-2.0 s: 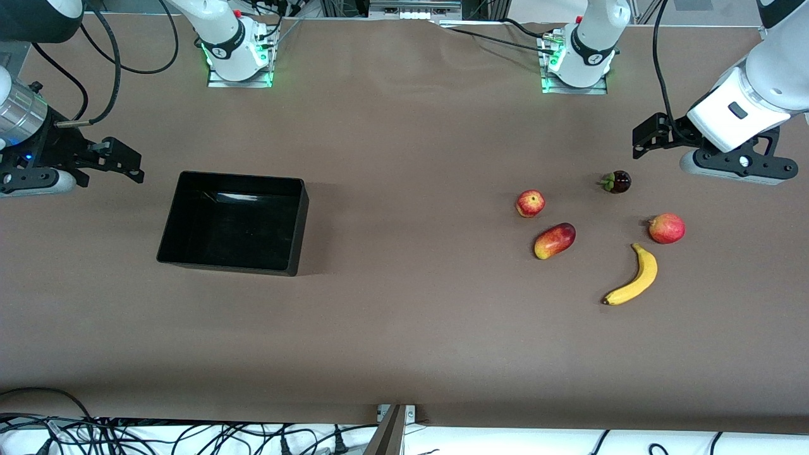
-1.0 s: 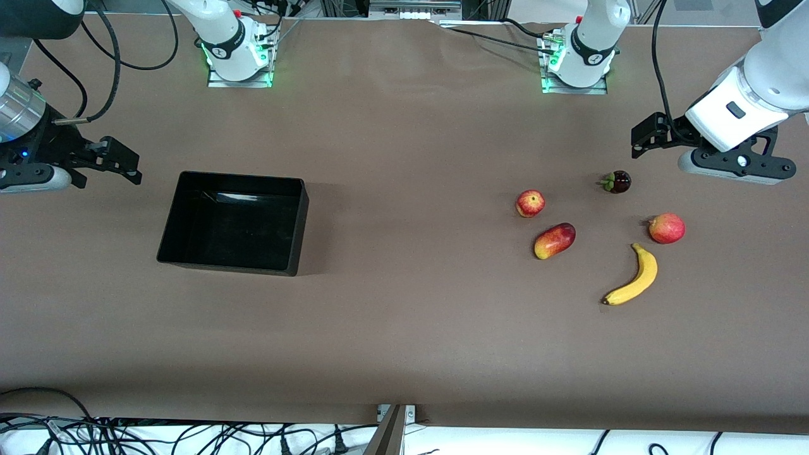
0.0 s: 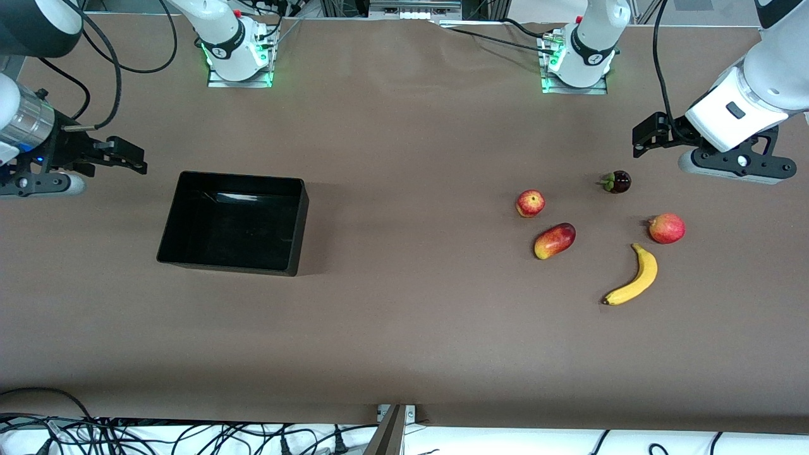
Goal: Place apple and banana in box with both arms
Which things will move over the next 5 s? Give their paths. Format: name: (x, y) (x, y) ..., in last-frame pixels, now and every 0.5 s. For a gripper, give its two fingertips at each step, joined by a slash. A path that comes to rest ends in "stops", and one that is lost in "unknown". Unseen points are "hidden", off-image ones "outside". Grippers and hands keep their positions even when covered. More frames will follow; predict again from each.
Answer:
black box: (234, 224) (234, 224) (234, 224) (234, 224) (234, 224) (234, 224) (247, 227) (283, 228) (348, 221) (403, 218) (424, 217)
robot's right gripper: (95, 171)/(143, 169) (117, 188)/(161, 187) (144, 207)/(180, 209) (145, 213)/(179, 214) (148, 215)/(178, 216) (158, 212)/(178, 213) (176, 212)/(178, 212) (212, 223)/(214, 223) (273, 216)/(275, 215) (344, 206)/(346, 206) (365, 208)/(367, 208)

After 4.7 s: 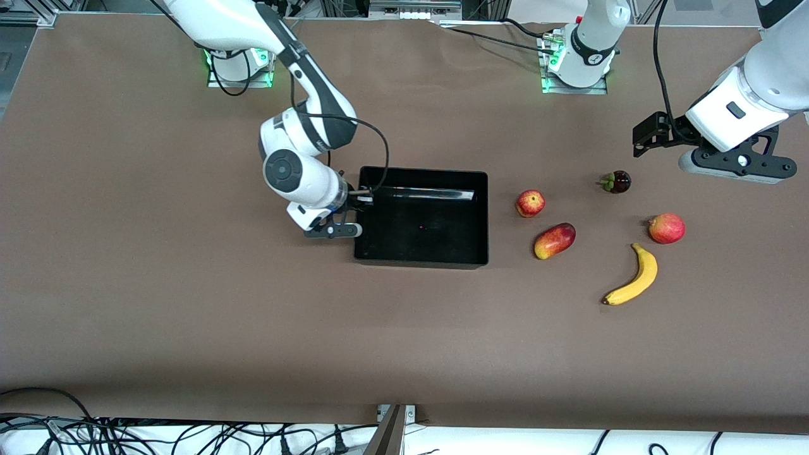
robot's left gripper: (636, 153)/(688, 160) (637, 153)/(689, 160) (609, 148)/(657, 157) (547, 200)/(586, 205) (523, 207)/(557, 207) (513, 207)/(546, 205) (517, 208)/(543, 207) (517, 204)/(546, 202) (451, 193)/(479, 188) (448, 200)/(473, 193) (444, 202)/(474, 191)
robot's right gripper: (358, 208)/(360, 208) (364, 209)/(366, 209) (363, 211)/(365, 211) (360, 218)/(375, 217) (300, 227)/(339, 223) (221, 215)/(265, 207) (106, 151)/(155, 148) (81, 132)/(129, 129) (76, 133)/(125, 129) (71, 141)/(121, 137) (68, 144)/(119, 141)

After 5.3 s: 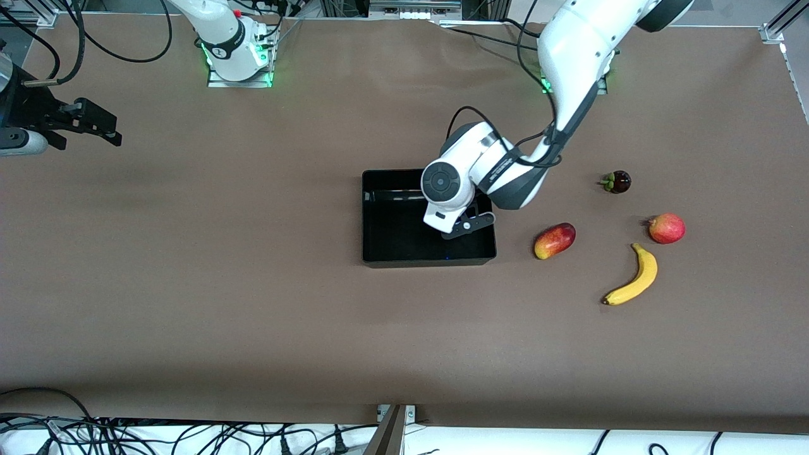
yellow banana: (637, 277) (637, 277) (637, 277) (637, 277) (637, 277) (634, 276) (600, 253) (479, 209) (416, 207) (413, 217) (412, 219)
robot's left gripper: (447, 203)/(478, 191) (489, 209)/(524, 190) (595, 234)/(635, 233) (624, 264)/(660, 284) (620, 274)/(647, 298) (626, 282)/(635, 292) (593, 260)/(601, 271) (475, 219)/(487, 225) (417, 213)/(429, 215) (411, 218)/(429, 222) (412, 216)/(448, 223)

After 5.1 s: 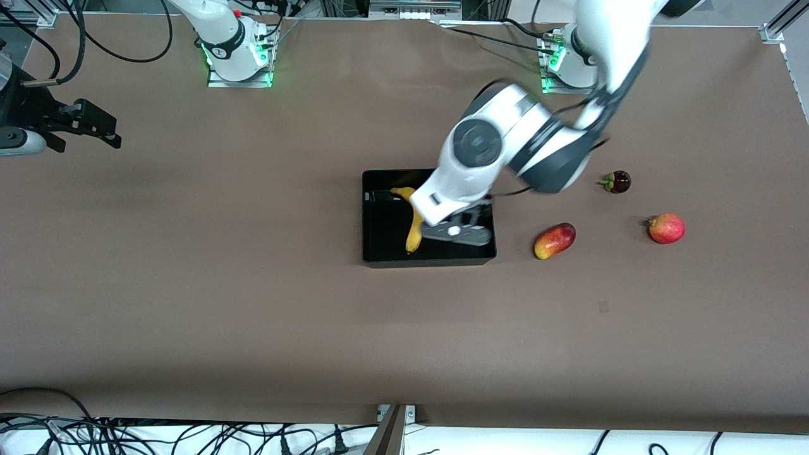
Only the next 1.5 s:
robot's left gripper: (429, 210)/(468, 215) (589, 190)/(640, 192) (657, 168)/(707, 167) (666, 161)/(716, 161)

